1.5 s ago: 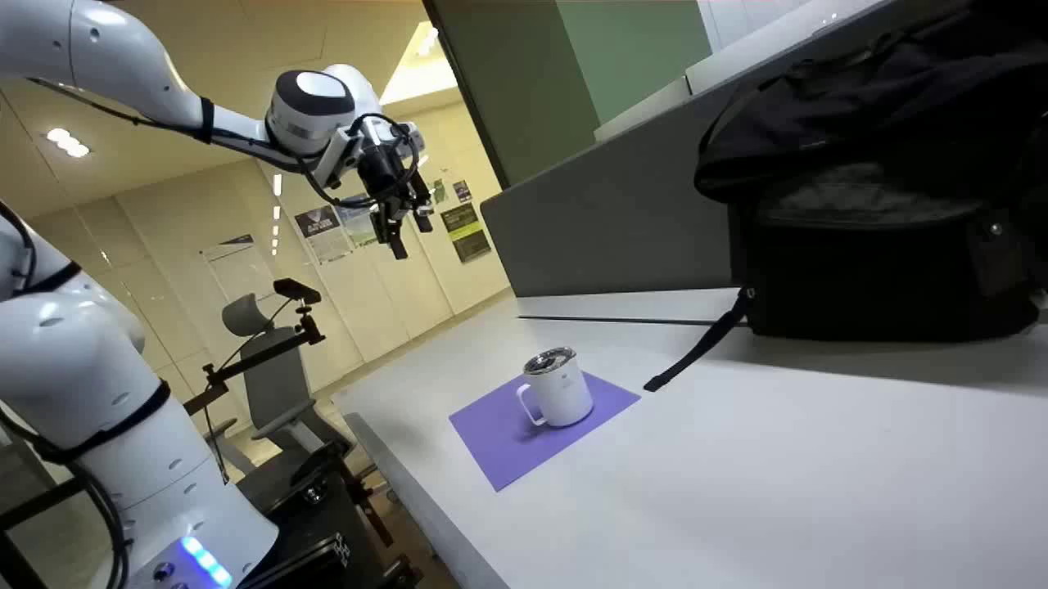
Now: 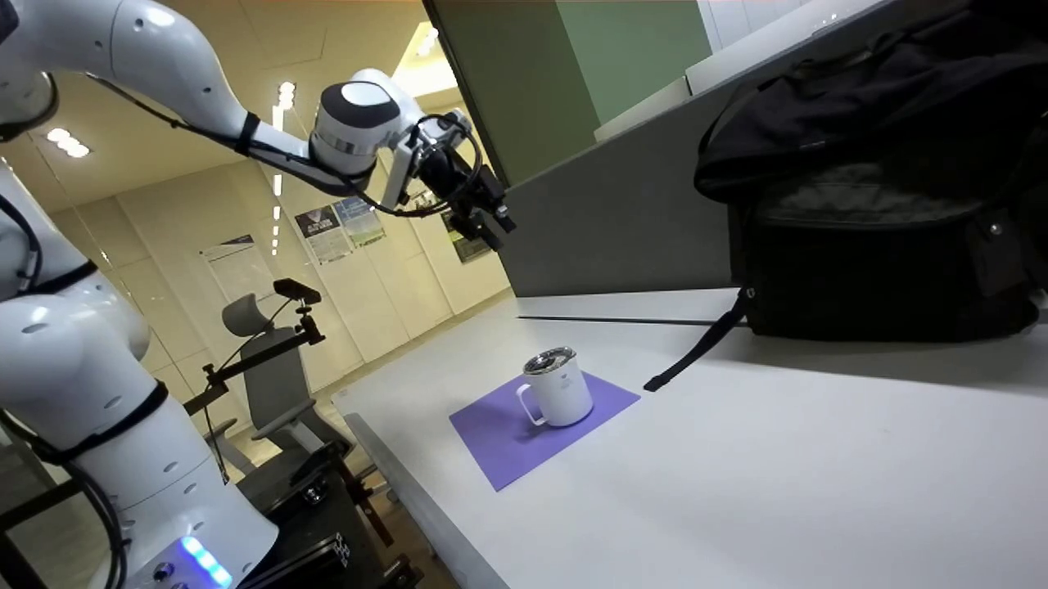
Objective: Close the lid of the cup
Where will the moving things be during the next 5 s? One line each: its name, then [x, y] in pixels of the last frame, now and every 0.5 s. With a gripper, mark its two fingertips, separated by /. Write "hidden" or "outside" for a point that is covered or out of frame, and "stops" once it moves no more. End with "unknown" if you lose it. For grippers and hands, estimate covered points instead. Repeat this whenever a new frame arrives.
gripper: [515, 230]/[502, 248] [541, 284]/[539, 285] [542, 289]/[541, 289] [544, 310]/[543, 311] [548, 344]/[548, 344] [552, 352]/[552, 353] [553, 358]/[553, 358] [543, 360]/[543, 361] [555, 331]/[555, 331] [548, 298]/[533, 300] [551, 287]/[520, 289]

